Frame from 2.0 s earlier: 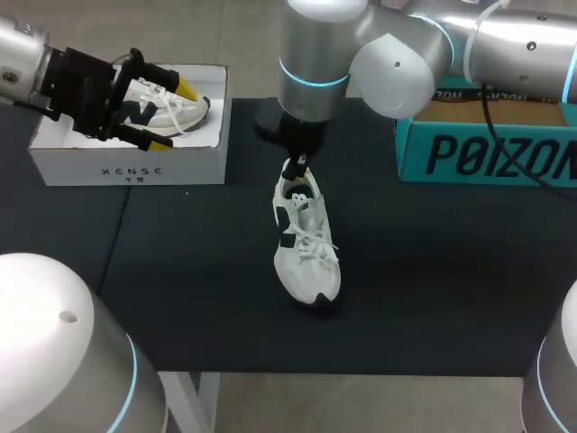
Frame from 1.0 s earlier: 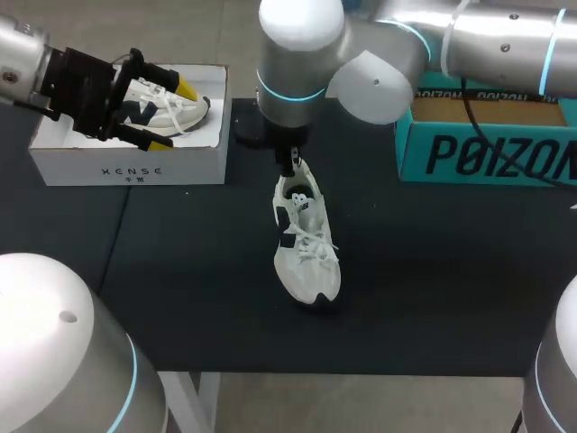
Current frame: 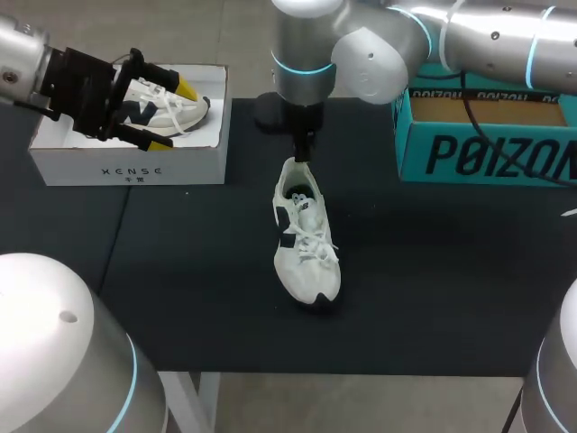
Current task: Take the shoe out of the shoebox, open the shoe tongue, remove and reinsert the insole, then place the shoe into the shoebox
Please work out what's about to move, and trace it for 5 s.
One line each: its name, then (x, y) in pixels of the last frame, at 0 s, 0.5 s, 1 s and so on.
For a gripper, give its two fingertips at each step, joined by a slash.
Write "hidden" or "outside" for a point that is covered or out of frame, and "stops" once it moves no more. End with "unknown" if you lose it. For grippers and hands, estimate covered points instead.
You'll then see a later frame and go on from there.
white sneaker with black logo: (307, 235) (307, 235) (307, 232) (311, 208) (323, 184) (332, 159) (362, 125) (410, 84) (457, 60) (494, 61) (496, 61)
right gripper: (306, 155)/(300, 162) (298, 178)/(297, 165) (295, 176)/(294, 167) (308, 149)/(307, 140) (324, 121)/(325, 112) (340, 95)/(343, 87) (390, 70)/(397, 66) (463, 45)/(476, 47) (527, 33)/(541, 38) (564, 39)/(575, 42) (564, 40)/(575, 43)

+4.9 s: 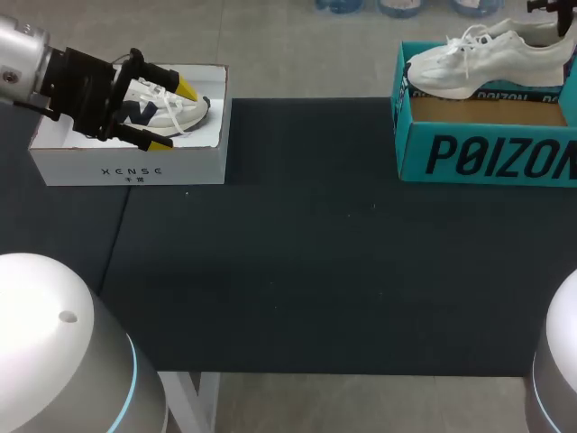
white sneaker with black logo: (493, 60) (507, 64) (509, 87) (511, 117) (497, 135) stops
left gripper: (197, 100)/(173, 148) (197, 100)/(173, 148) (197, 100)/(173, 148) (197, 100)/(173, 148) (197, 100)/(173, 148) (197, 100)/(173, 148) (197, 100)/(173, 148) (197, 100)/(173, 148) (171, 92)/(143, 129) (147, 72)/(112, 101) (138, 45)/(96, 74)
right gripper: (562, 38)/(575, 41) (575, 48)/(575, 51) (574, 74)/(575, 76) (571, 106)/(575, 109) (558, 128)/(572, 131) (553, 130)/(575, 132) (552, 96)/(575, 98) (558, 74)/(575, 77) (563, 76)/(575, 80) stops

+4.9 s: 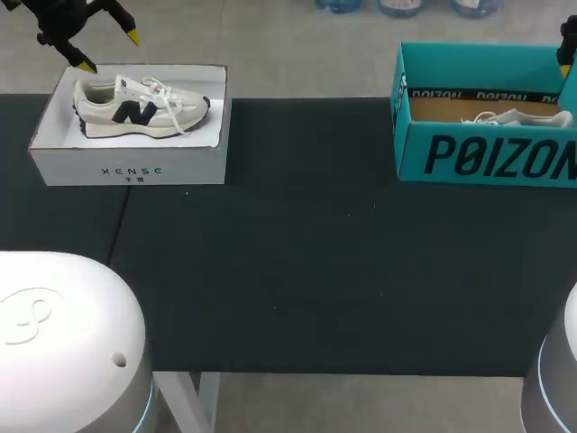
left gripper: (139, 45)/(96, 73) (135, 42)/(96, 76) (120, 34)/(88, 68) (105, 26)/(79, 60) (90, 24)/(75, 58) (75, 30)/(76, 62) (61, 47)/(85, 69) (56, 68)/(97, 79) (51, 70)/(98, 70) (43, 77)/(88, 82) (50, 80)/(87, 82)

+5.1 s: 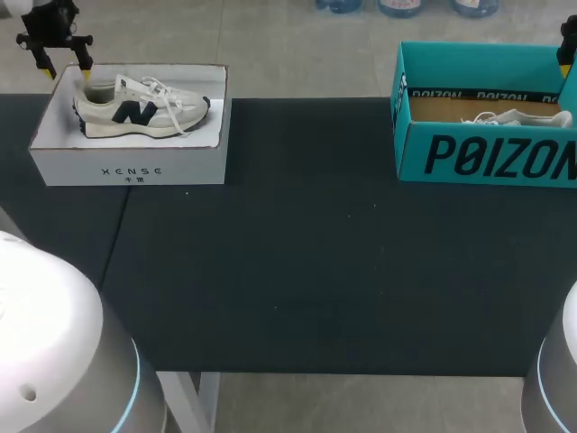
white sneaker with black logo: (141, 108) (141, 108) (141, 108) (139, 104) (134, 95) (131, 80) (143, 48) (165, 45) (182, 57) (197, 69) (225, 88)
left gripper: (52, 80)/(87, 81) (59, 86)/(86, 88) (65, 93)/(87, 96) (67, 98)/(86, 99) (66, 96)/(79, 93) (66, 86)/(75, 80) (73, 54)/(83, 47) (91, 51)/(102, 43) (104, 60)/(117, 53) (118, 72)/(131, 65) (146, 92)/(158, 84)

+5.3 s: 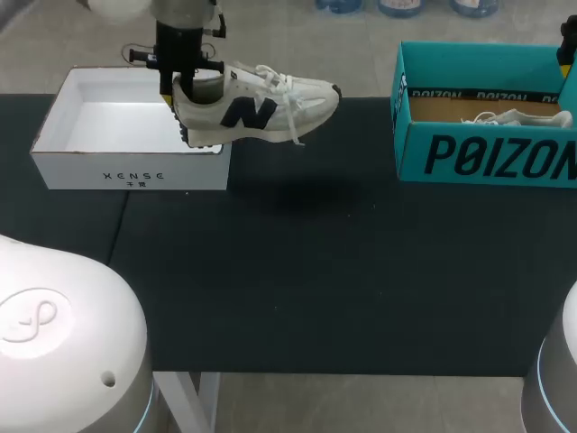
white sneaker with black logo: (253, 106) (284, 145) (304, 184) (302, 213) (304, 227) (306, 230) stops
left gripper: (173, 110)/(187, 102) (204, 152)/(217, 144) (221, 185)/(235, 179) (220, 212)/(235, 206) (225, 227)/(243, 221) (219, 203)/(248, 207) (209, 171)/(252, 186) (210, 144)/(246, 173) (224, 132)/(243, 167) (237, 130)/(244, 168) (243, 130)/(245, 170)

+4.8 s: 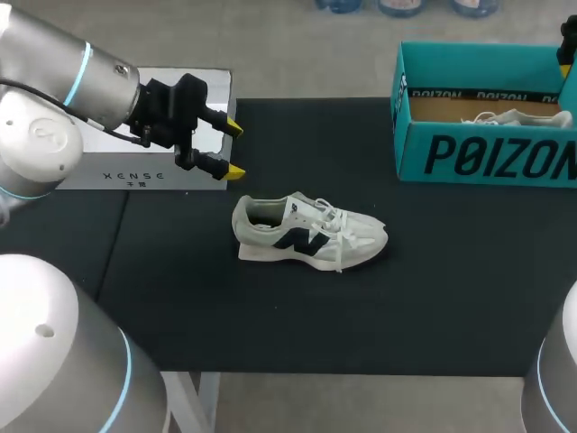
left gripper: (243, 132)/(245, 172) (243, 126)/(244, 166) (239, 152)/(237, 193) (239, 170)/(235, 210) (238, 188)/(232, 227) (245, 197)/(240, 235) (254, 203)/(251, 241) (263, 209)/(261, 246) (269, 213)/(267, 249) stops

